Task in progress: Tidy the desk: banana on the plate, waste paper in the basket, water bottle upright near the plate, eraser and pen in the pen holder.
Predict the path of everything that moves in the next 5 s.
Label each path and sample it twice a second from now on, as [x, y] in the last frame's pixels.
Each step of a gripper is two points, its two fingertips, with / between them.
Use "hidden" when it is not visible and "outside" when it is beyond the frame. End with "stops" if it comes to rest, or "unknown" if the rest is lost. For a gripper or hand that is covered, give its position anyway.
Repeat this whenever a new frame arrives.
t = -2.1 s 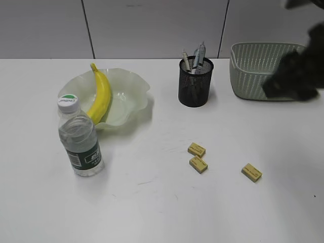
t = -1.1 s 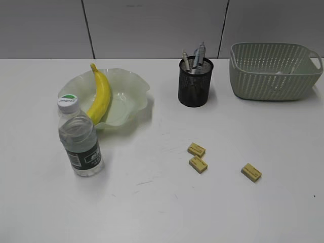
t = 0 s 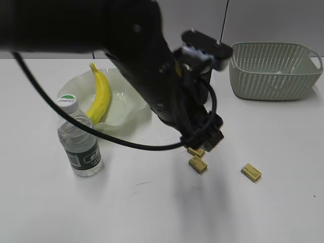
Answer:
yellow eraser: [198, 164] hidden hidden [219, 29] [207, 36] hidden hidden hidden hidden hidden hidden
robot's left gripper: [183, 120]/[206, 140] [189, 152]/[210, 172] [191, 159]/[202, 170] [211, 90]/[223, 97] [202, 39]/[213, 43] [189, 35]/[207, 41] [175, 30]/[190, 36] [50, 72]/[70, 86] outside stops

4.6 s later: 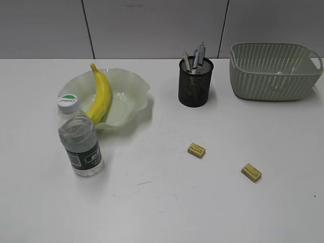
robot's left gripper: outside outside outside outside outside outside outside outside outside outside [176, 75]/[193, 91]
robot's right gripper: outside outside [279, 164]/[296, 157] [243, 179]/[255, 169] [220, 97]/[228, 93] [190, 40]/[198, 38] [192, 42]/[211, 37] [306, 138]/outside outside stops

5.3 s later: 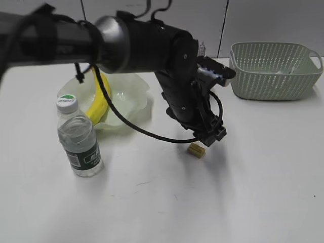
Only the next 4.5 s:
robot's left gripper: [188, 124]/[206, 138] [188, 142]/[198, 149] [211, 21]/[224, 24] [194, 46]/[211, 50] [177, 17]/[194, 22] [21, 95]/[41, 108] outside stops

